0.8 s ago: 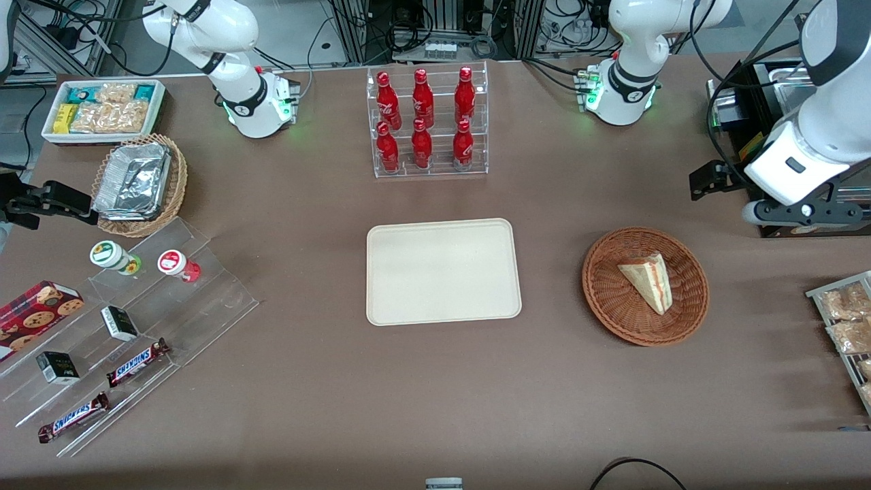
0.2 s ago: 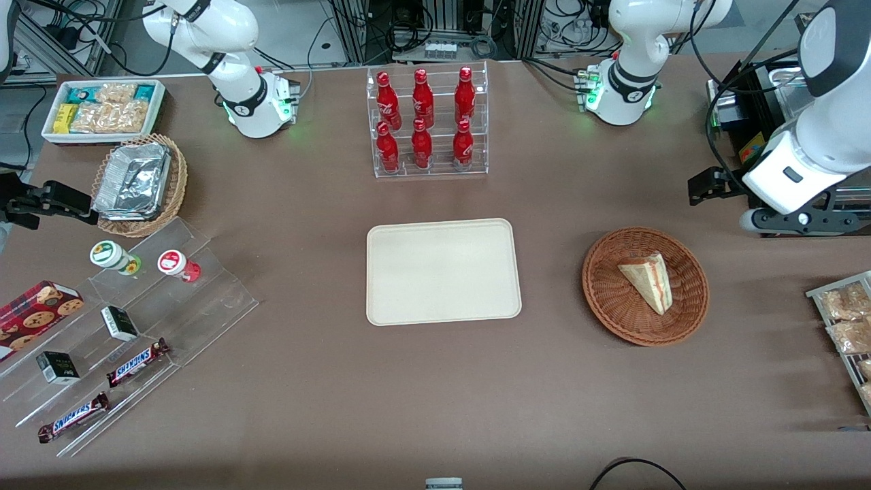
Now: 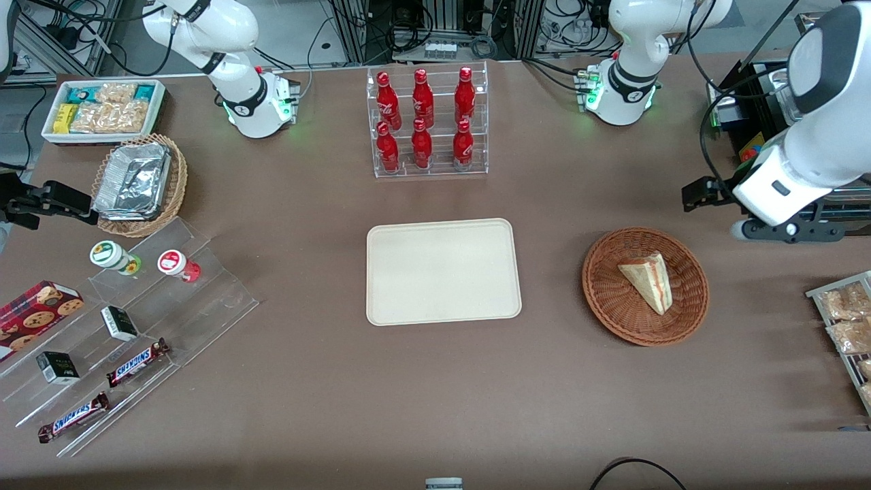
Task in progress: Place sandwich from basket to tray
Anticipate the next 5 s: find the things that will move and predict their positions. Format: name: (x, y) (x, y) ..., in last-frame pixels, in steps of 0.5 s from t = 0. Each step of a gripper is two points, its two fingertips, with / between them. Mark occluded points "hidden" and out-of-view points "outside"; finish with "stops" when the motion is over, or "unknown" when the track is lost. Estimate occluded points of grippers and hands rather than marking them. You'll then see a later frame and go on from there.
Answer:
wedge sandwich: (649, 280) (649, 280) (649, 280) (649, 280) (649, 280) (649, 280) (649, 280) (642, 279) (608, 273) (539, 269) (479, 270)
gripper: (687, 207)/(739, 209) (670, 237)/(717, 237) (656, 263)/(697, 258) (651, 271)/(685, 255) (644, 276)/(674, 256) (637, 277)/(665, 257) (636, 274)/(655, 260) (645, 265)/(653, 259) (605, 254)/(612, 252) (535, 241)/(542, 240) (473, 246)/(479, 246)

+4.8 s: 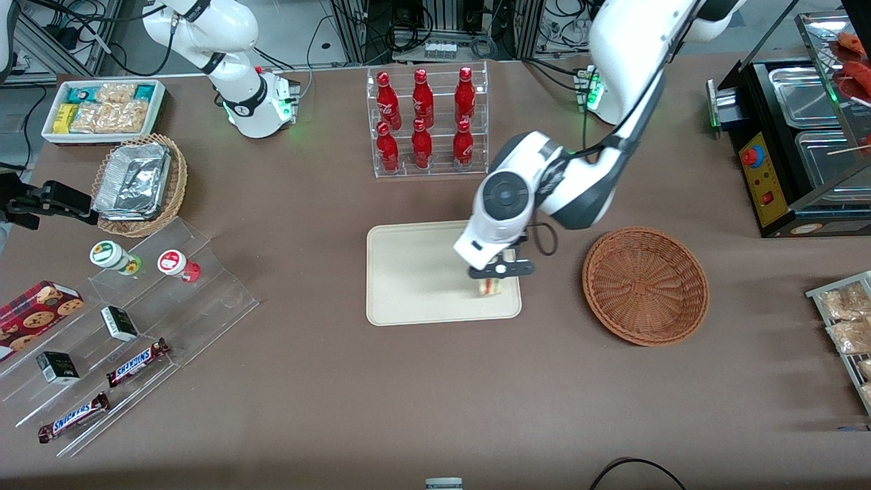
wedge sandwich: (489, 270) (459, 270) (443, 272) stops
gripper: (488, 246)/(495, 245) (449, 249)/(456, 249) (439, 252)/(445, 252) (444, 257)/(450, 256) (444, 257)/(451, 256) (427, 258)/(458, 253) (426, 240)/(467, 237) (471, 238)/(518, 237) (537, 243)/(587, 243) (584, 248)/(634, 246) (642, 225)/(692, 219)

